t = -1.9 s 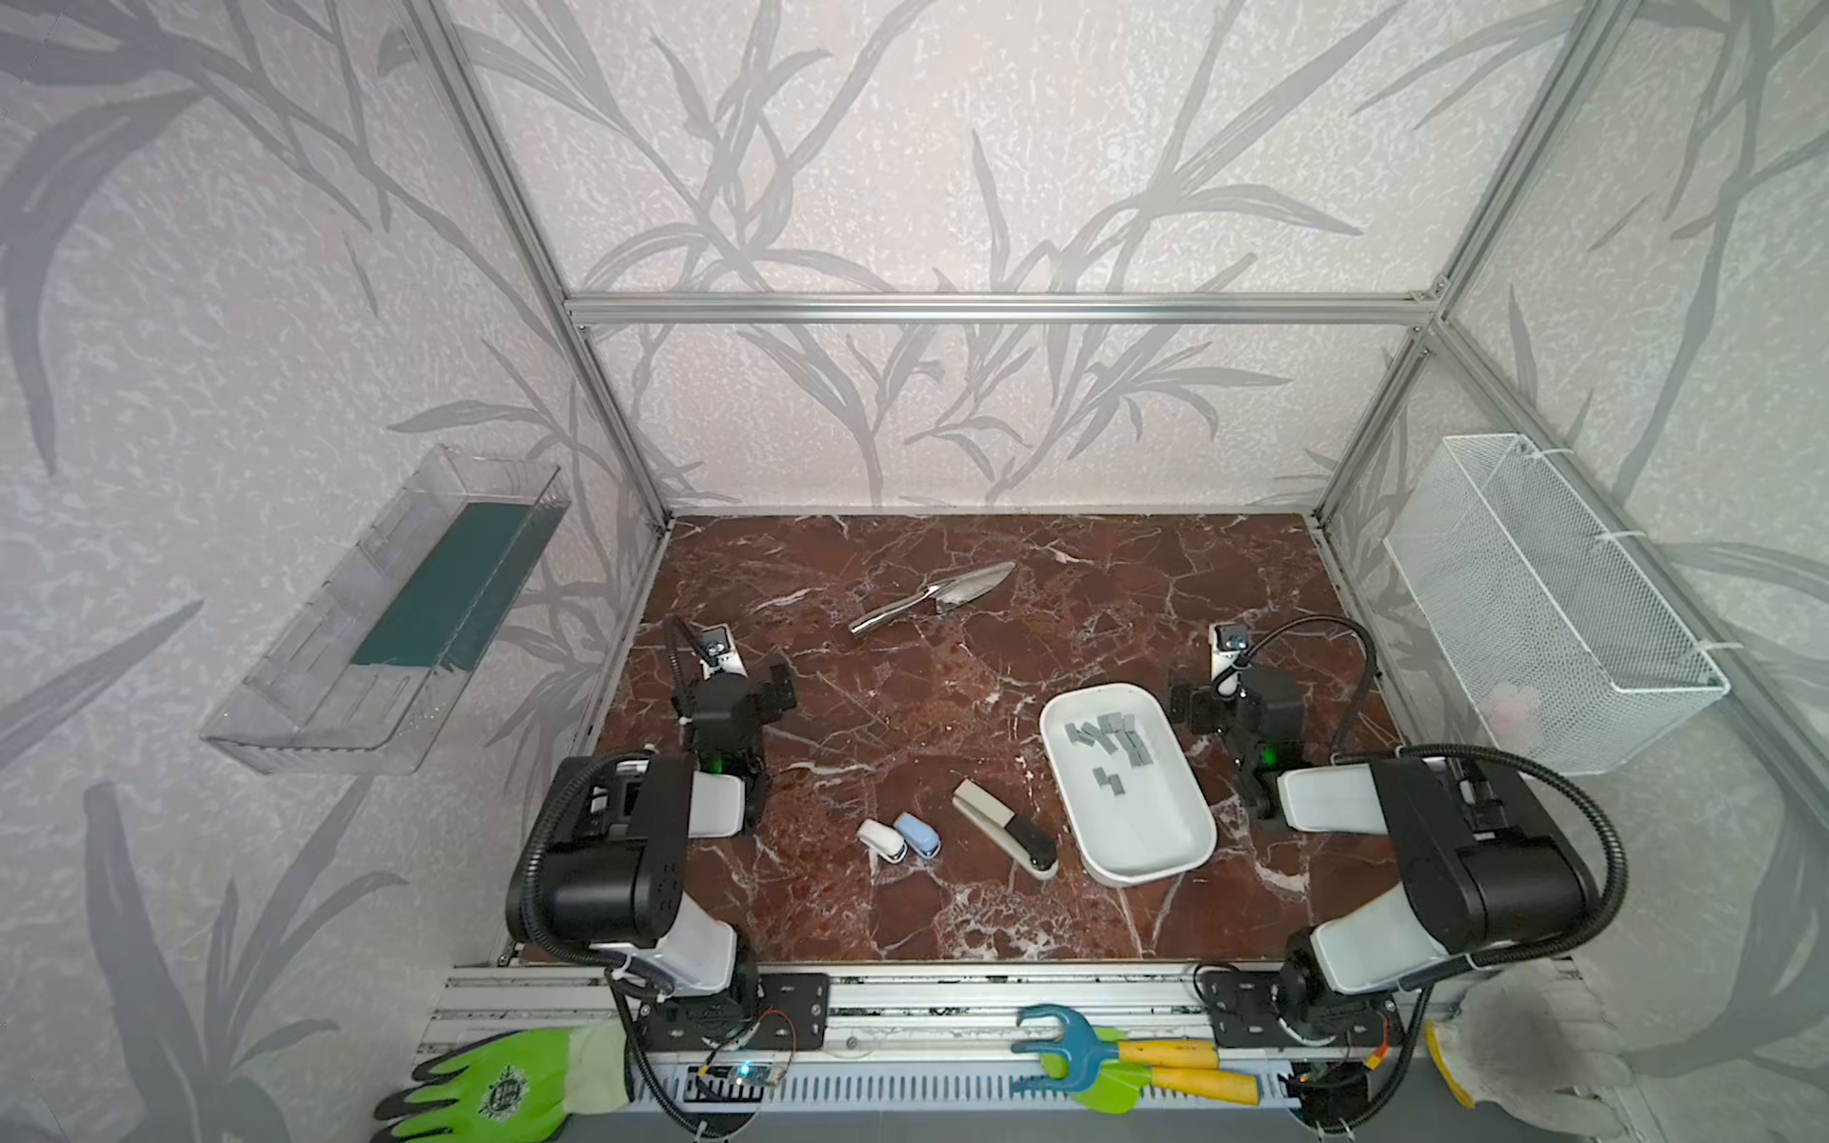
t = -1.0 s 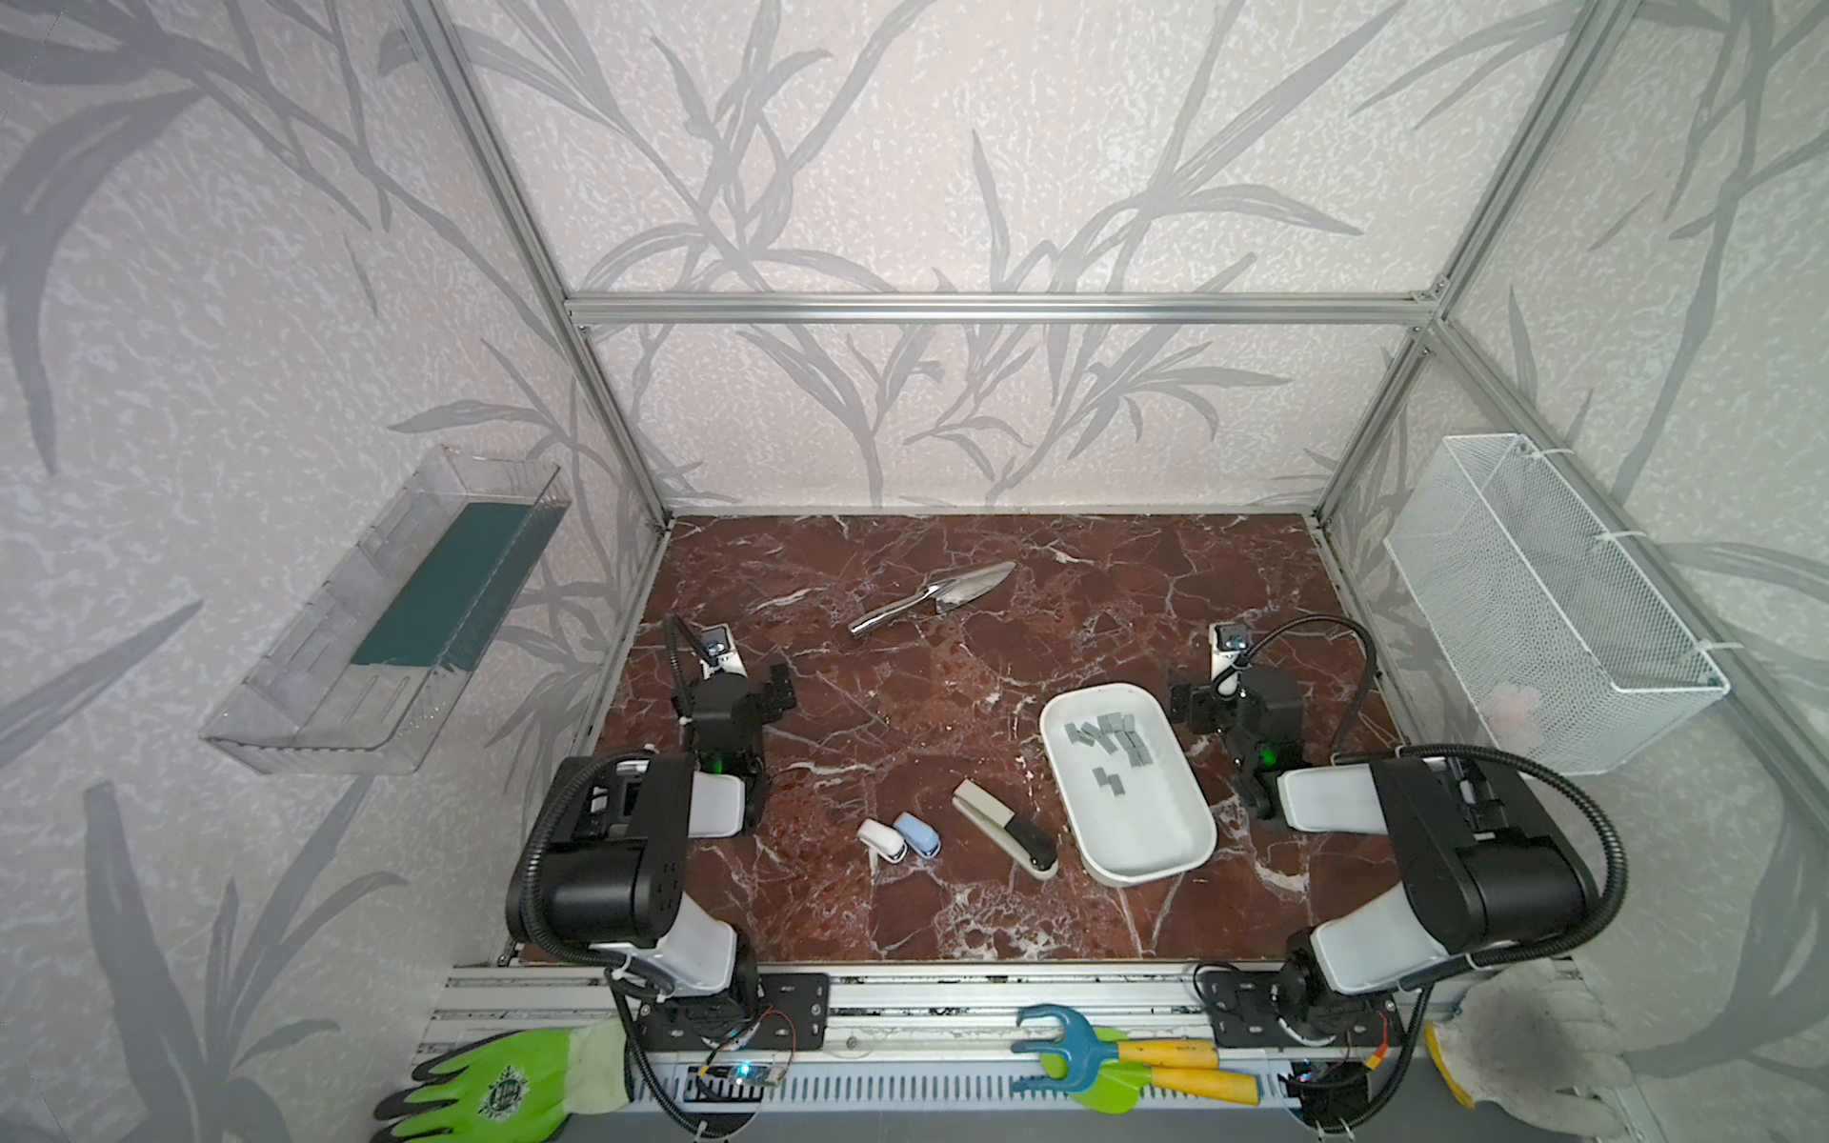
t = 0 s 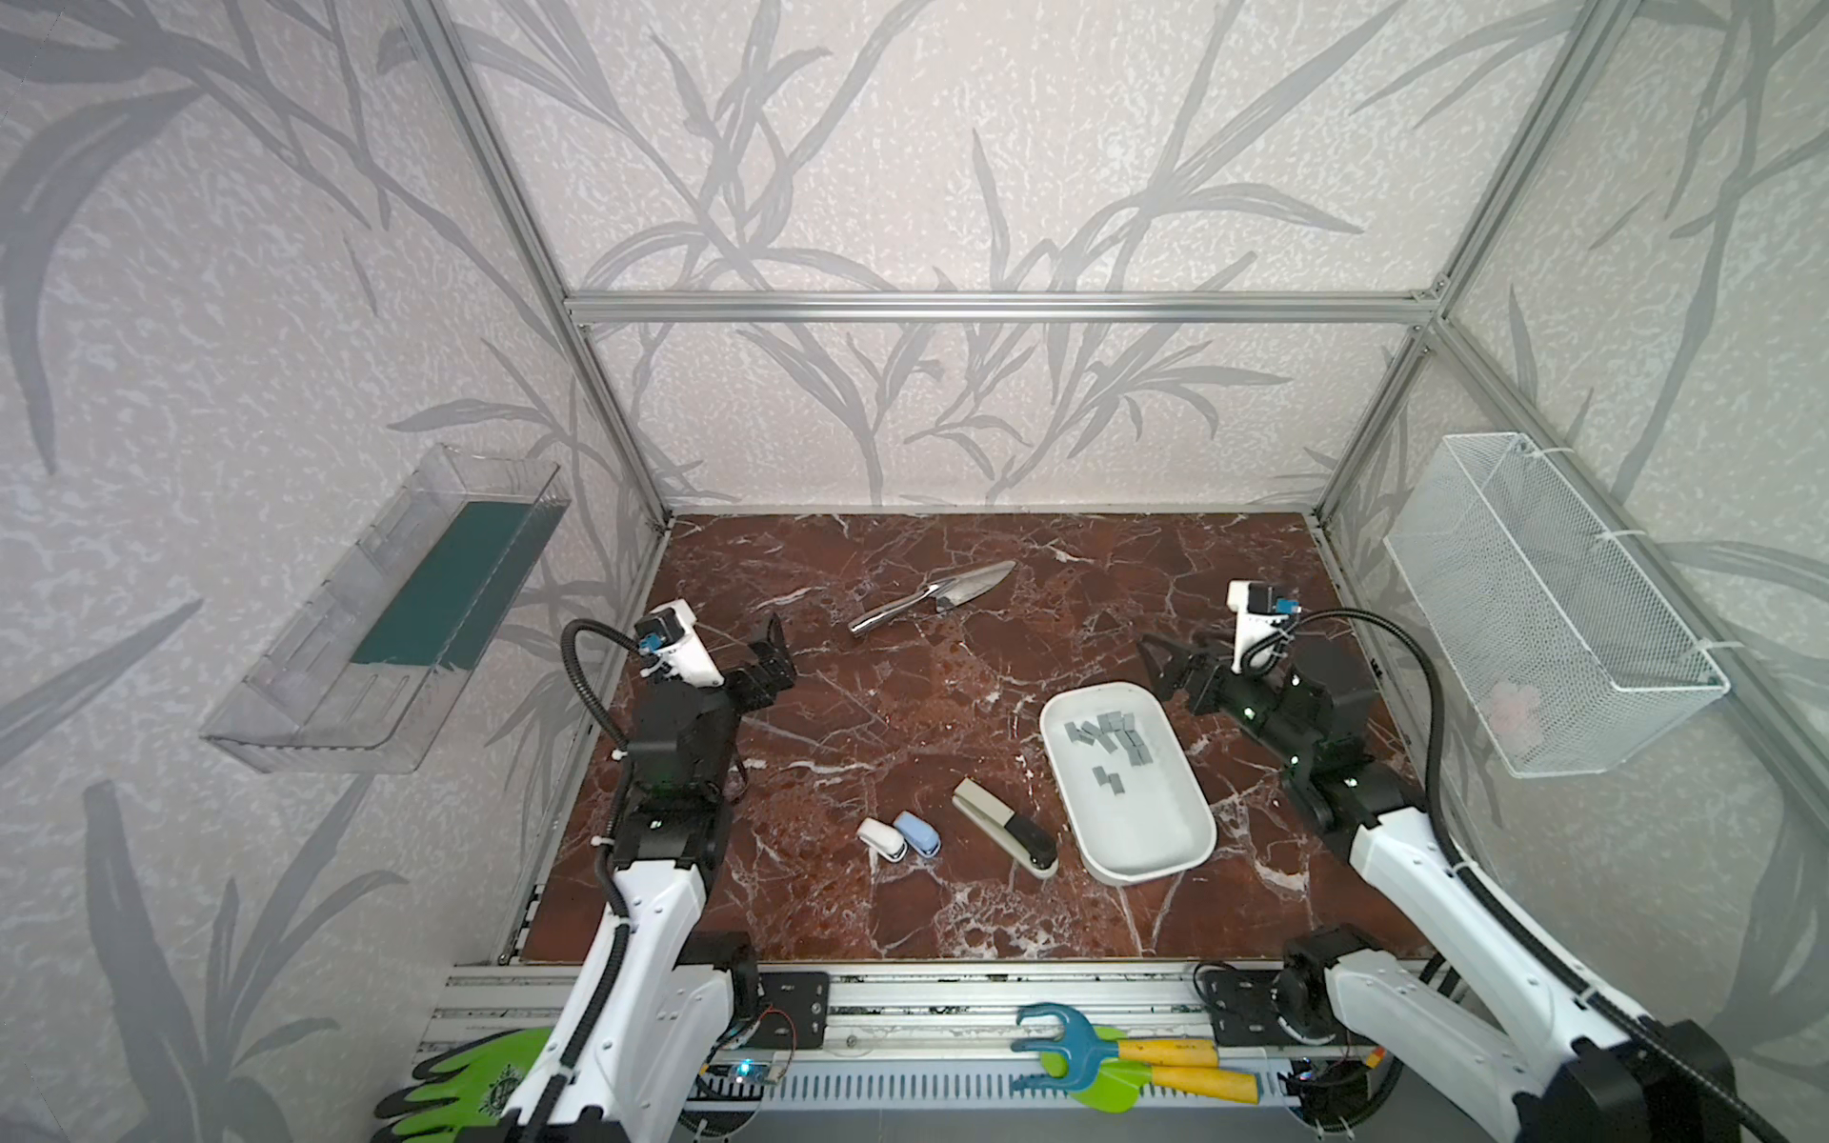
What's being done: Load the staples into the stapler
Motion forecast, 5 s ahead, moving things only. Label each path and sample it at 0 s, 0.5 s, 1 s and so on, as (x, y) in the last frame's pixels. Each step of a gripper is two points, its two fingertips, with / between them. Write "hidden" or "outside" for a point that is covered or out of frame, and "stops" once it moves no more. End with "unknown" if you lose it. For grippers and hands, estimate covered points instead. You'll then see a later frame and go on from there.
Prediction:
white tray of staples: (1126, 780) (1126, 780) (1121, 783) (1117, 786) (1117, 786) (1131, 780) (1156, 781) (1181, 783) stops
robot's left gripper: (705, 636)/(773, 617) (753, 642)/(807, 639) (919, 736)/(939, 776) (978, 813)/(978, 856) (992, 841)/(986, 881) (993, 846)/(986, 886) (1006, 837)/(997, 878) (1032, 809)/(1017, 856) (1044, 813)/(1025, 858) (1047, 820)/(1027, 863) (1057, 825)/(1037, 865)
robot's right gripper: (1137, 637)/(1188, 632) (1018, 785)/(1039, 765) (1062, 794)/(1093, 780) (1065, 791)/(1089, 782) (1044, 785)/(1077, 773) (1049, 778)/(1061, 774) (1109, 778)/(1113, 778) (1100, 767)/(1137, 761) (1115, 775)/(1154, 767) stops

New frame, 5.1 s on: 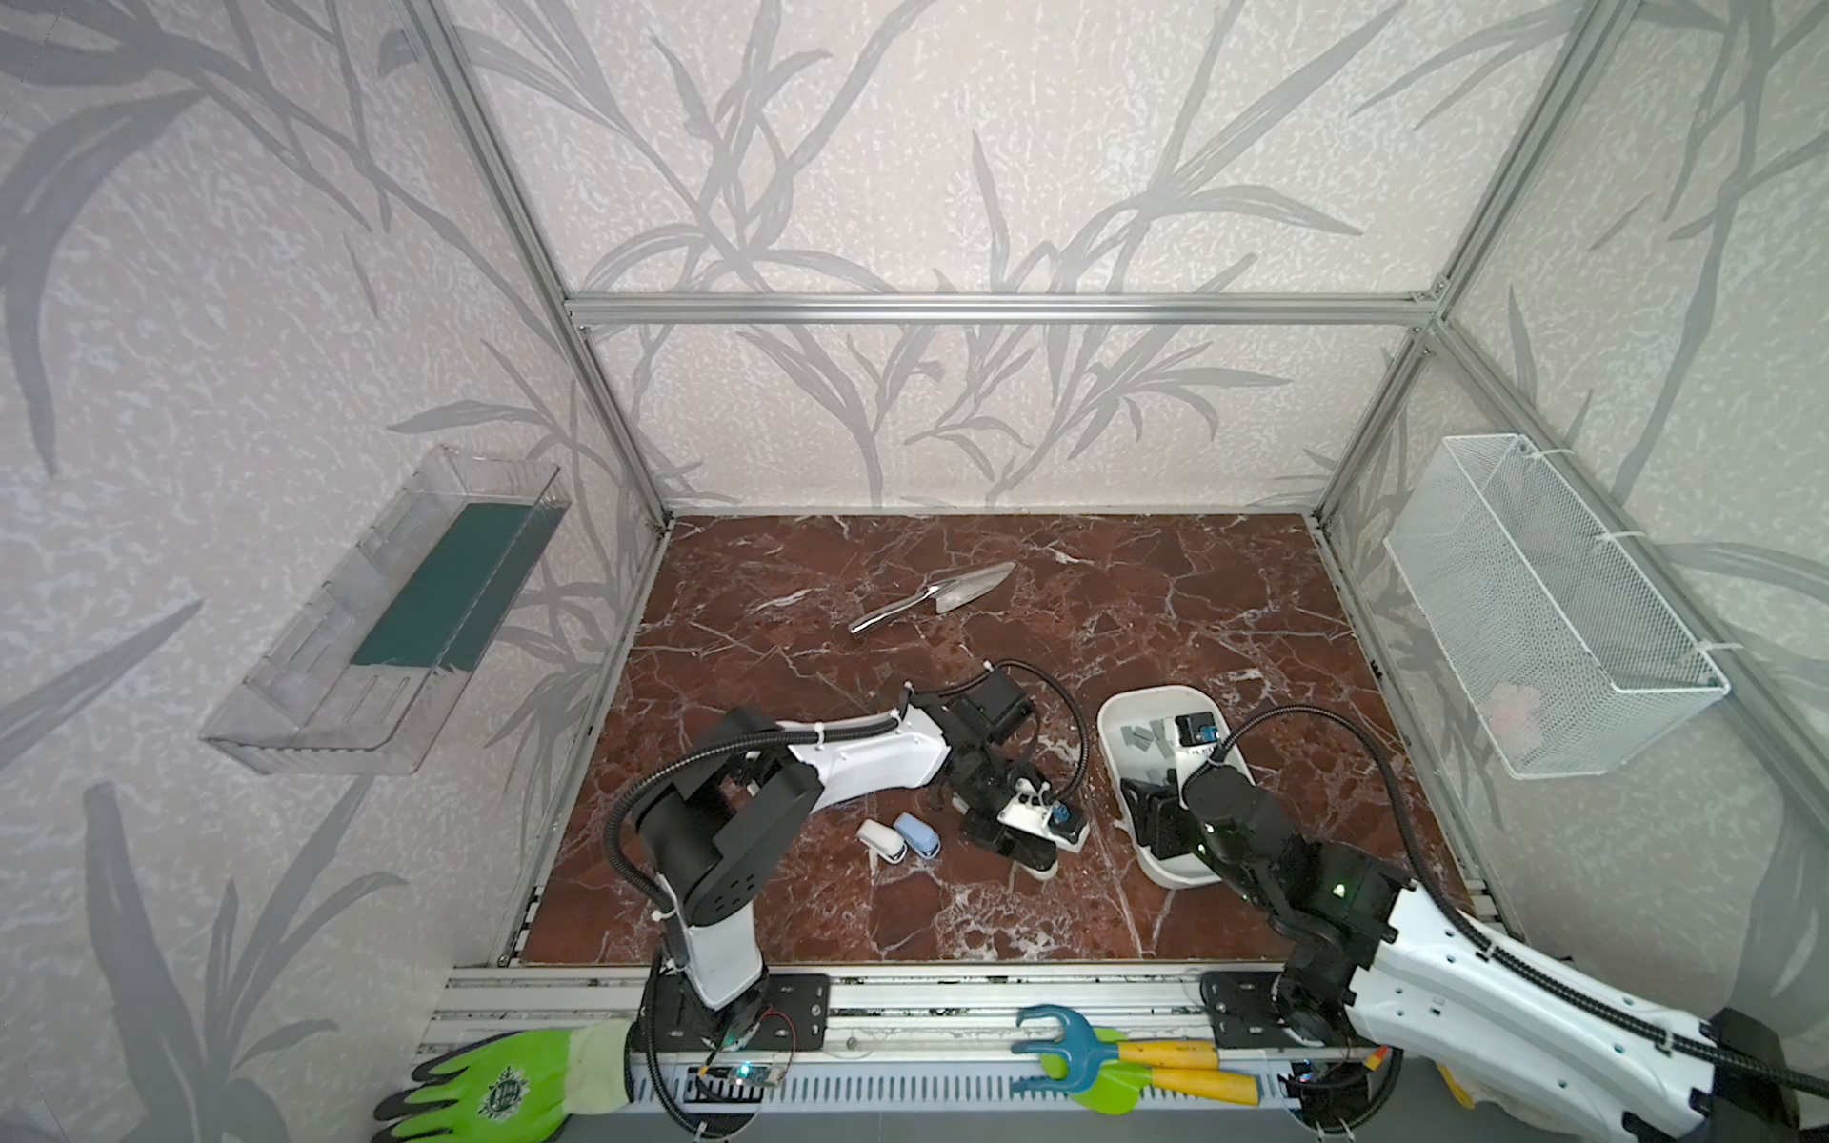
large beige and black stapler: (1006, 829) (1006, 829) (1006, 829) (1004, 833) (1003, 834) (1003, 834) (1003, 834) (1003, 834) (1001, 833) (991, 817) (986, 792)
robot's left gripper: (1057, 826)/(1037, 864) (1049, 837)/(1033, 864) (1046, 835)/(1031, 860) (1044, 840)/(1028, 864) (1043, 836)/(1027, 860) (1048, 837)/(1030, 863) (1048, 838)/(1037, 854) (1051, 835)/(1034, 860) (1046, 845)/(1036, 859) (1020, 810)/(1010, 827) (1023, 775)/(1018, 793)
robot's right gripper: (1123, 781)/(1165, 773) (1124, 782)/(1166, 773) (1124, 783)/(1164, 774) (1121, 782)/(1160, 772) (1110, 790)/(1140, 777) (1103, 791)/(1133, 777) (1103, 791)/(1132, 777) (1100, 792)/(1129, 777) (1101, 793)/(1128, 779) (1076, 814)/(1090, 798) (1060, 800)/(1080, 770)

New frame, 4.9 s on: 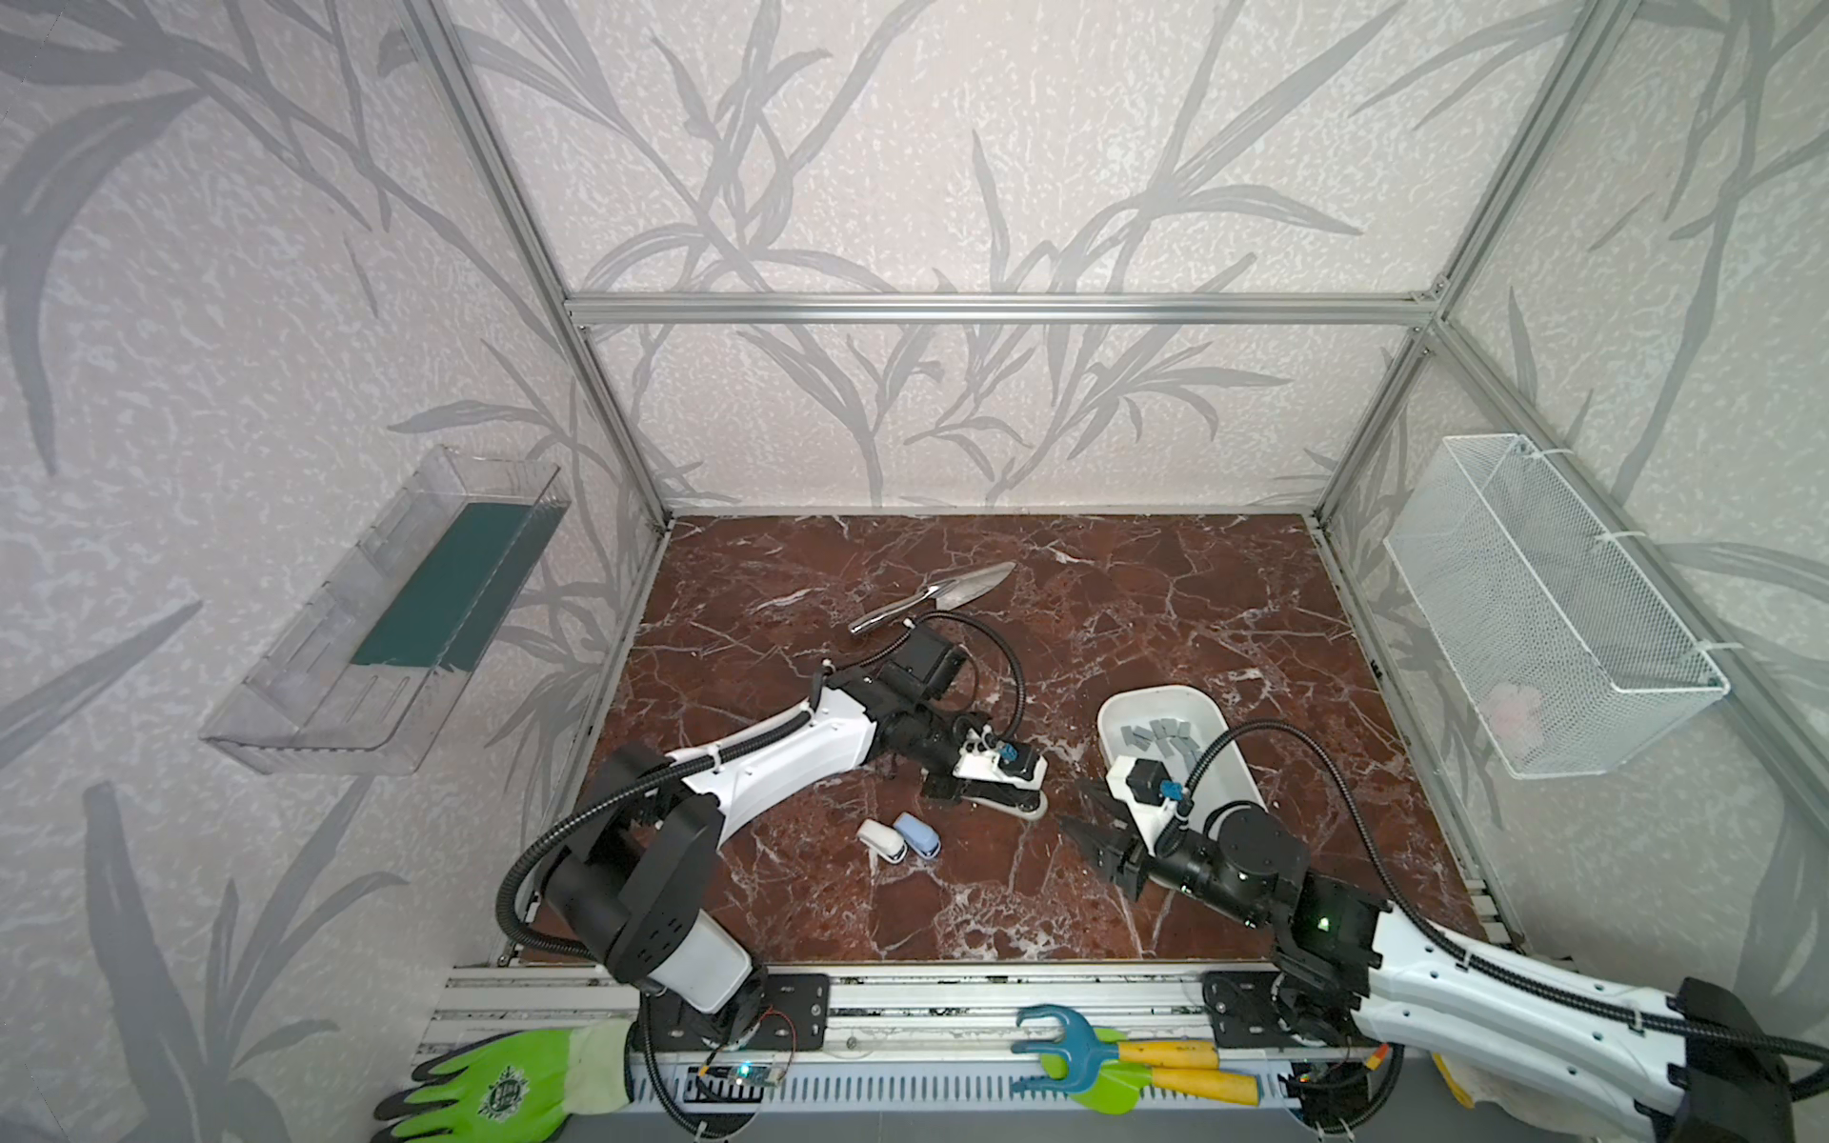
robot's left gripper: (1021, 780)/(1015, 798) (1019, 778)/(1014, 797) (1022, 780)/(1017, 799) (1022, 789)/(1016, 808) (1018, 791)/(1013, 810) (1012, 781)/(1007, 799) (1005, 773)/(1000, 791) (995, 760)/(991, 779) (992, 739)/(992, 763) (971, 678)/(982, 703) (950, 653)/(965, 675)
robot's right gripper: (1058, 814)/(1076, 784) (1064, 818)/(1081, 780) (1036, 825)/(1048, 788) (1020, 811)/(1027, 788) (1016, 815)/(1019, 805) (1012, 813)/(1016, 803) (1013, 818)/(1017, 808) (1022, 837)/(1026, 828) (1036, 838)/(1041, 829) (1058, 834)/(1064, 825) (1070, 843)/(1076, 835)

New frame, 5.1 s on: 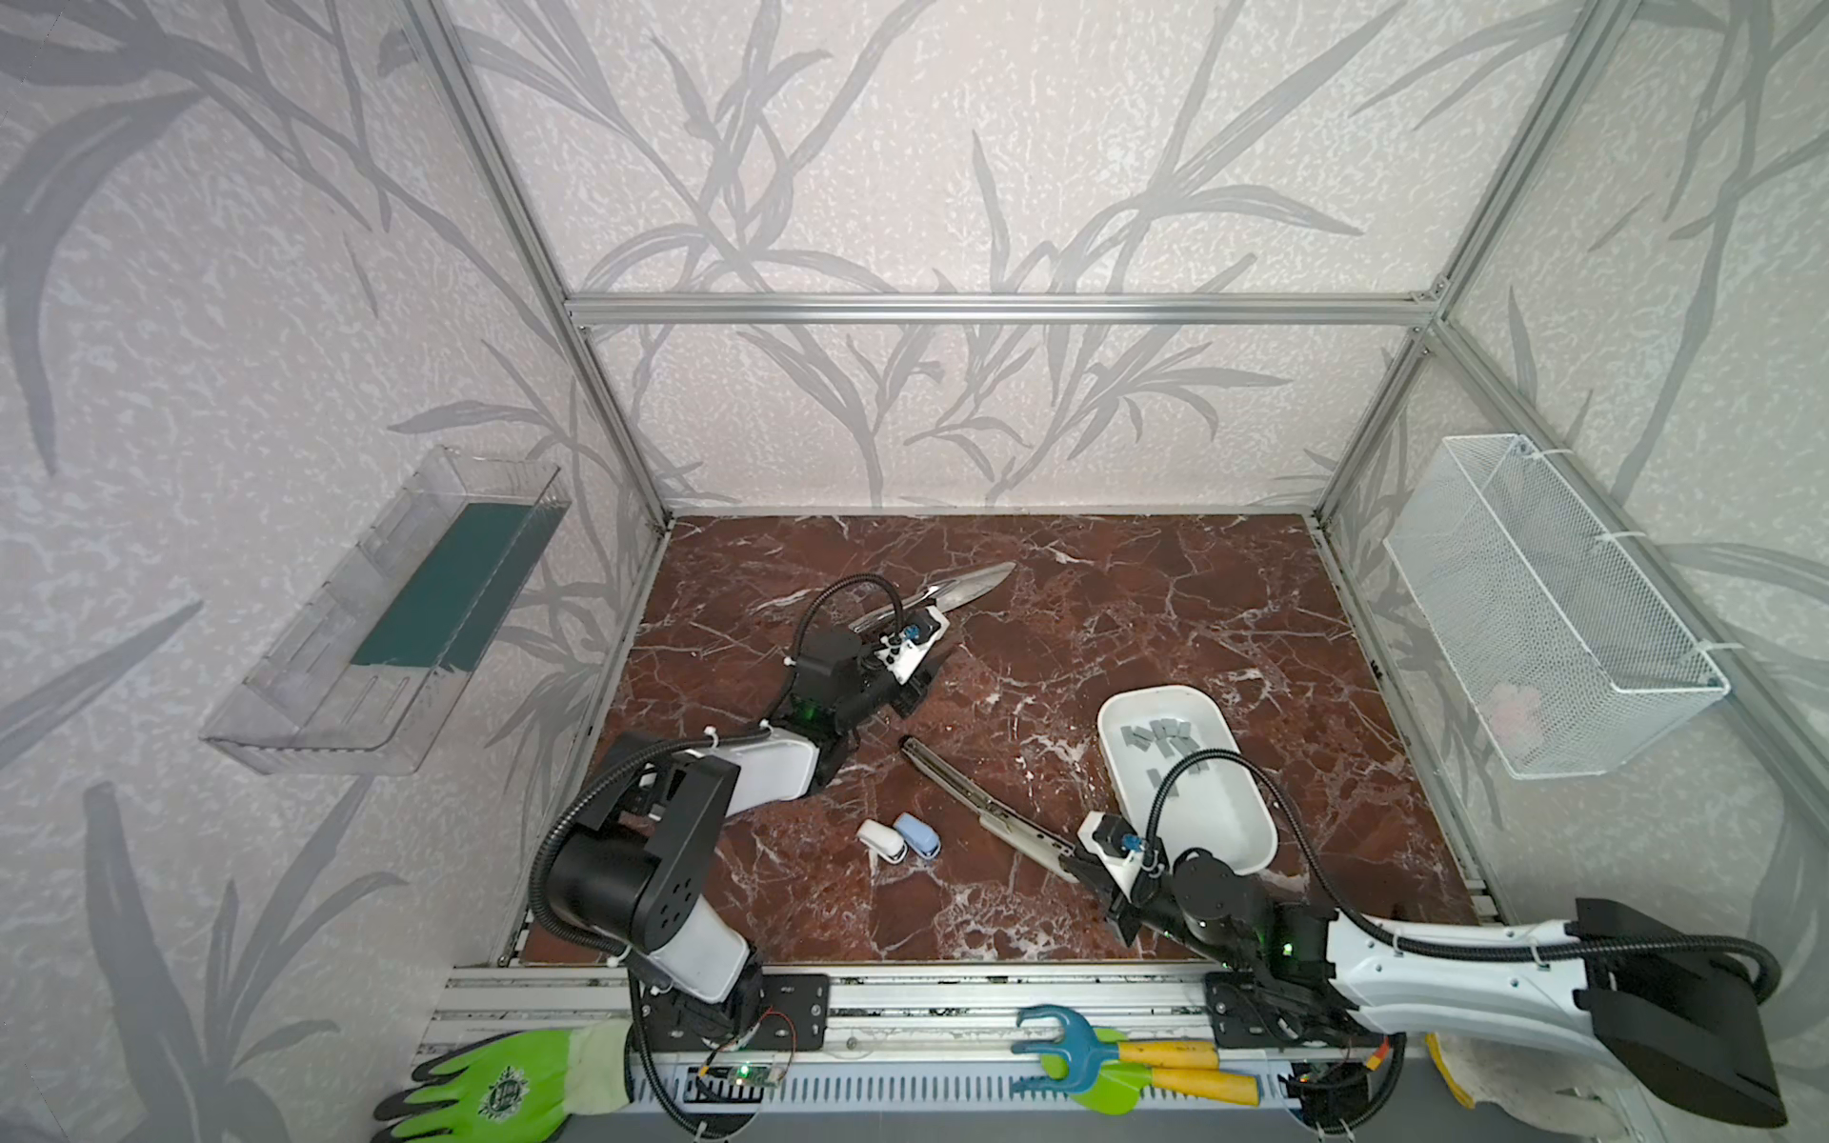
large beige and black stapler: (997, 817) (989, 803) (1003, 774) (986, 752) stops
robot's left gripper: (934, 631)/(952, 652) (955, 628)/(968, 655) (980, 697)/(986, 728) (943, 705)/(957, 731) (925, 703)/(943, 728) (989, 779)/(989, 817) (962, 820)/(956, 851) (941, 820)/(928, 886) (939, 808)/(926, 864) (938, 819)/(931, 847) (939, 819)/(932, 848)
robot's right gripper: (1064, 855)/(1069, 846) (1047, 848)/(1053, 840) (1041, 818)/(1048, 812) (1021, 818)/(1046, 797) (991, 842)/(1014, 807) (1008, 857)/(1030, 817) (1060, 823)/(1094, 786) stops

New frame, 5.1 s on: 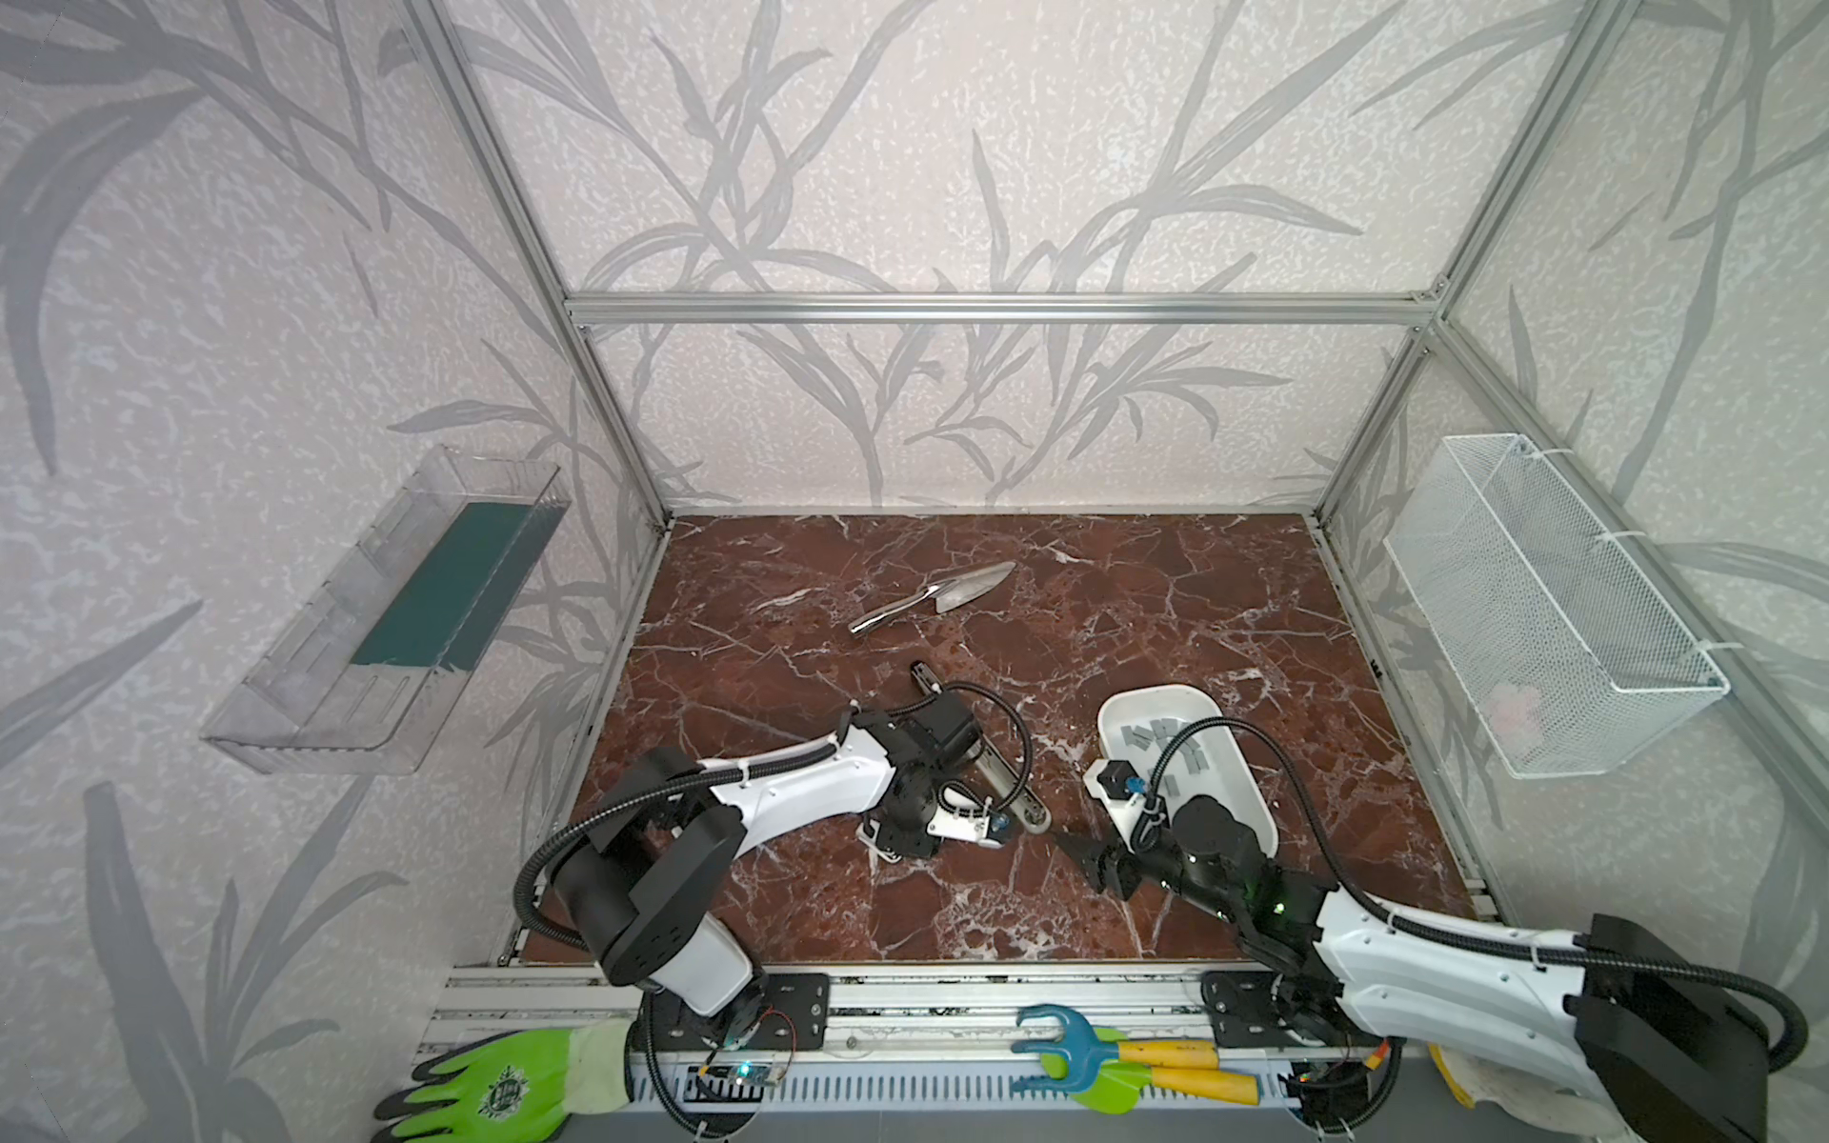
robot's left gripper: (938, 822)/(931, 850) (947, 816)/(942, 833) (982, 800)/(981, 819) (990, 782)/(989, 801) (1000, 786)/(999, 805) (997, 784)/(997, 802) (995, 787)/(995, 805) (1000, 780)/(1000, 798) (985, 774)/(986, 793) (972, 766)/(975, 785) (953, 730)/(963, 758)
robot's right gripper: (1054, 830)/(1085, 791) (1054, 832)/(1084, 794) (1028, 800)/(1046, 785) (1013, 799)/(1029, 785) (1005, 793)/(1021, 780) (1000, 786)/(1008, 779) (991, 791)/(999, 785) (992, 784)/(993, 784) (1000, 774)/(1001, 773) (1008, 771)/(1010, 770) (1030, 763)/(1032, 763)

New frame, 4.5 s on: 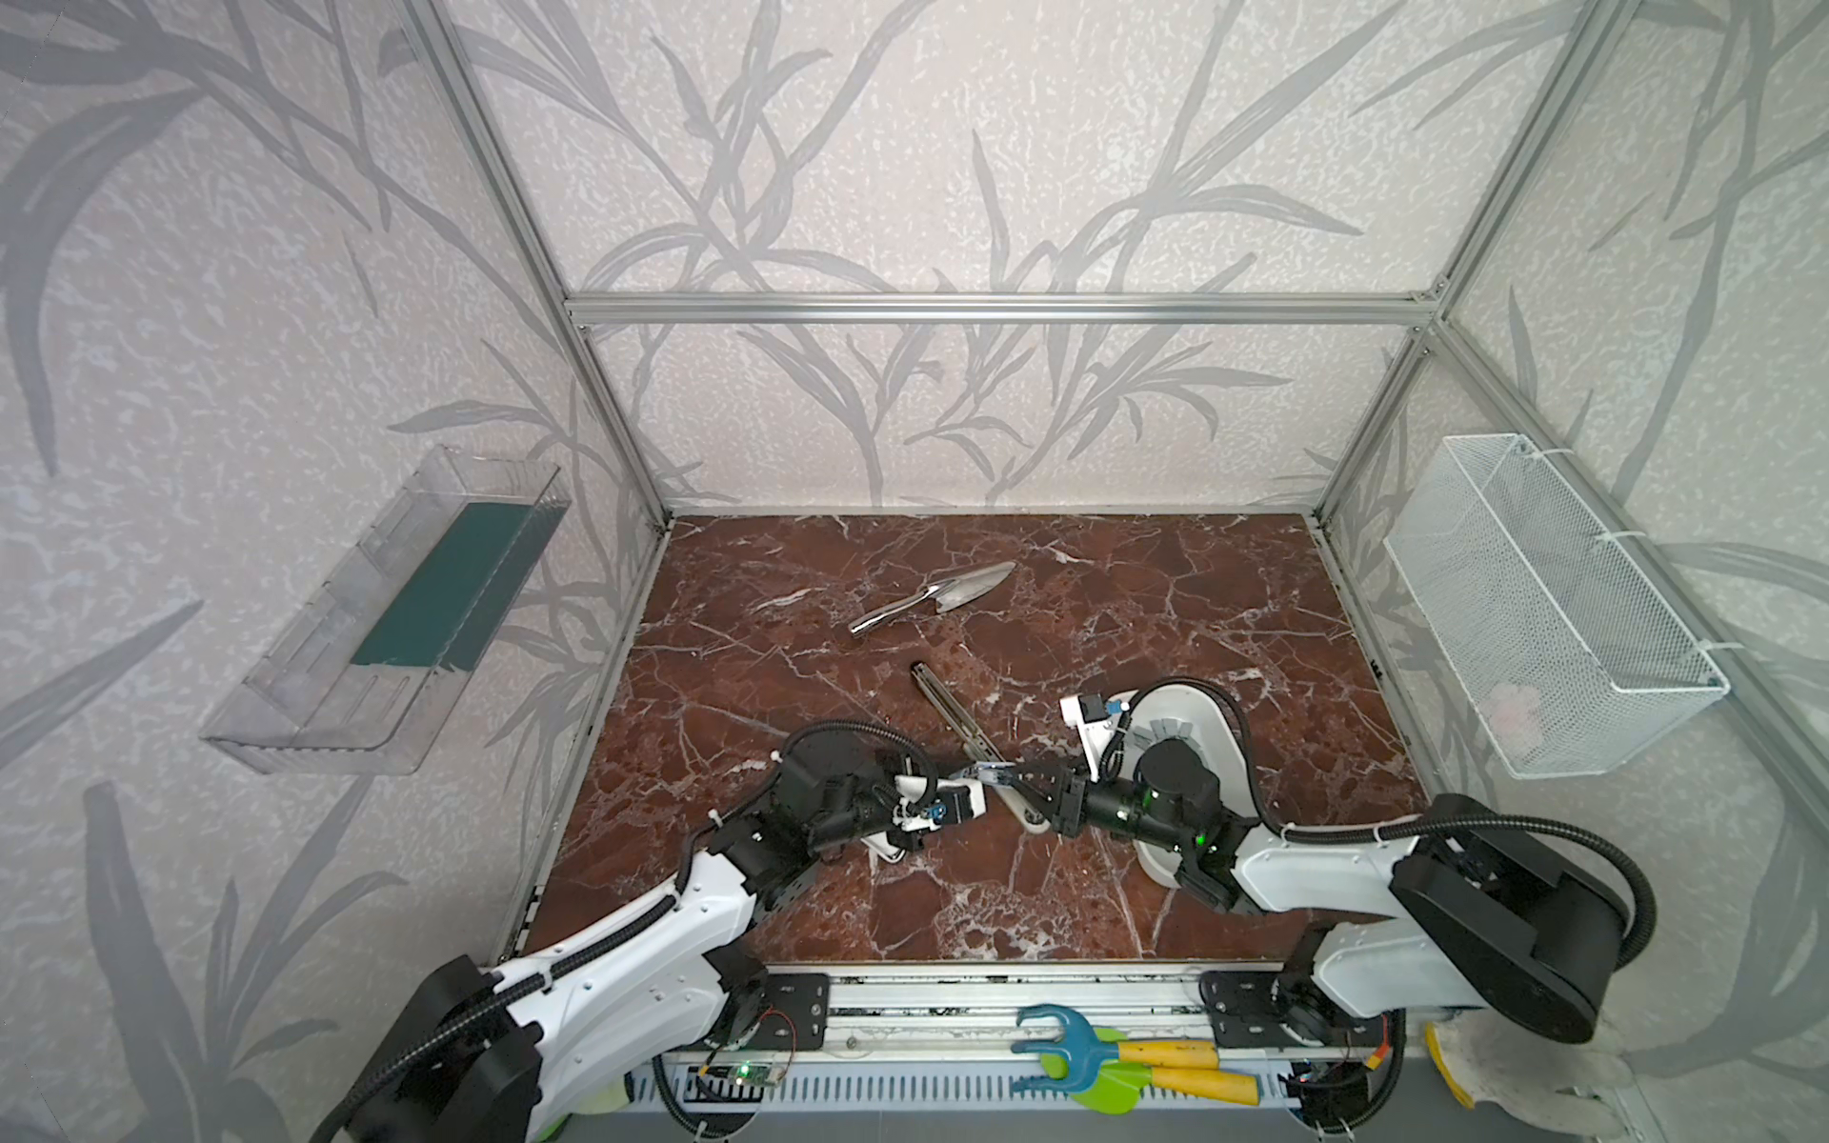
small blue stapler: (992, 774) (1000, 771) (1010, 768) (1026, 766) (1028, 766) (1026, 766) (1003, 792) hidden hidden hidden hidden
robot's left gripper: (972, 765)/(975, 784) (949, 726)/(960, 754) (962, 713)/(975, 760) (1017, 773)/(1012, 829) (1027, 769)/(1021, 823) (1024, 763)/(1020, 818) (1022, 747)/(1022, 807) (1027, 781)/(1025, 802) (1026, 781)/(1023, 797) (1005, 821)/(1000, 836) (999, 839)/(993, 853)
robot's right gripper: (1010, 770)/(1011, 769) (1034, 765)/(1035, 765) (1045, 772)/(1046, 771) (1045, 771)/(1046, 771) (1046, 773)/(1048, 772) (1043, 771)/(1045, 771) (1031, 790)/(1033, 789) (1025, 793)/(1026, 792) (1031, 790)/(1038, 787) (1083, 775)/(1096, 770) (1096, 788)/(1113, 777)

